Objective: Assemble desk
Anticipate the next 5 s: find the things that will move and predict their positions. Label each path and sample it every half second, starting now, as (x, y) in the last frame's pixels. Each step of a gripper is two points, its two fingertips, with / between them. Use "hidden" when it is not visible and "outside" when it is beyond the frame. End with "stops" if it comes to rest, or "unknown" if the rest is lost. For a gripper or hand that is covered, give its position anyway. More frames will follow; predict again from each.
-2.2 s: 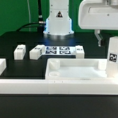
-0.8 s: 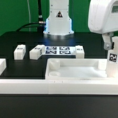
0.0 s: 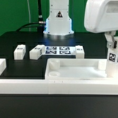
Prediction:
gripper: (114, 47)/outside (113, 47)/outside (111, 46)/outside (112, 46)/outside (107, 45)/outside (107, 46)/outside (108, 49)/outside (112, 48)/outside (112, 48)/outside (111, 47)/outside (110, 47)/outside

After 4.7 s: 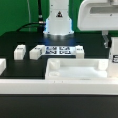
white desk leg: (115, 58) (111, 57) stops
white desk top: (81, 71) (79, 69) (79, 69) stops
gripper: (111, 47)/outside (107, 47)/outside (102, 45)/outside (102, 46)/outside (97, 38)/outside (97, 39)/outside (92, 39)/(114, 39) (88, 40)/(109, 40) (76, 41)/(95, 41) (73, 42)/(92, 42) (72, 45)/(90, 45)

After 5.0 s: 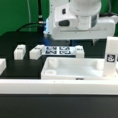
white desk leg: (80, 52) (80, 52) (80, 52) (80, 52) (80, 52) (80, 52) (80, 50) (81, 41) (79, 37) (78, 35) (75, 36)
gripper: (72, 45)/(90, 45) (72, 47)/(90, 46) (72, 48)/(90, 47) (72, 51)/(89, 50) (73, 53)/(90, 53) (76, 54)/(87, 54) (77, 53)/(84, 53) (77, 41)/(85, 39) (77, 42)/(85, 40) (74, 33)/(83, 32) (68, 28)/(78, 26)

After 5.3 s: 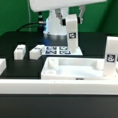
white desk leg: (72, 33) (67, 40) (63, 42) (54, 46) (52, 48) (52, 51) (53, 53) (53, 53) (55, 53) stops
gripper: (66, 25)/(76, 24) (62, 29)/(73, 28) (56, 31)/(66, 30) (46, 34)/(57, 35) (46, 35)/(57, 35) (46, 38)/(57, 38) (47, 40)/(58, 40) (47, 40)/(58, 40) (38, 40)/(63, 42) (39, 32)/(64, 33) (45, 39)/(69, 38)

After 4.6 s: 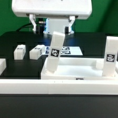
white desk leg: (111, 57) (111, 57) (111, 57) (111, 57) (111, 57) (110, 56) (108, 55) (110, 55) (113, 56) stops
white desk leg: (55, 53) (55, 53) (55, 53) (55, 53) (54, 53) (50, 53) (49, 53) (50, 54) (52, 54) (53, 54) (53, 54)
white desk top: (78, 70) (78, 70) (78, 70) (78, 70) (78, 70) (77, 70) (76, 69) (78, 69) (80, 70) stops
gripper: (39, 33)/(64, 34) (47, 39)/(71, 38) (46, 41)/(71, 38) (43, 40)/(68, 37) (37, 39)/(63, 38) (43, 40)/(55, 39) (42, 40)/(54, 39) (45, 40)/(56, 40) (47, 40)/(57, 41) (51, 40)/(58, 41) (49, 40)/(61, 42)

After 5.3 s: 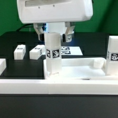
gripper: (45, 40)/(65, 41) (42, 43)/(67, 42) (41, 44)/(66, 42) (47, 44)/(59, 42) (48, 44)/(59, 43) (48, 43)/(58, 44) (50, 43)/(57, 44) (50, 43)/(55, 45) (46, 43)/(65, 44) (38, 45)/(63, 44) (39, 46)/(63, 43)

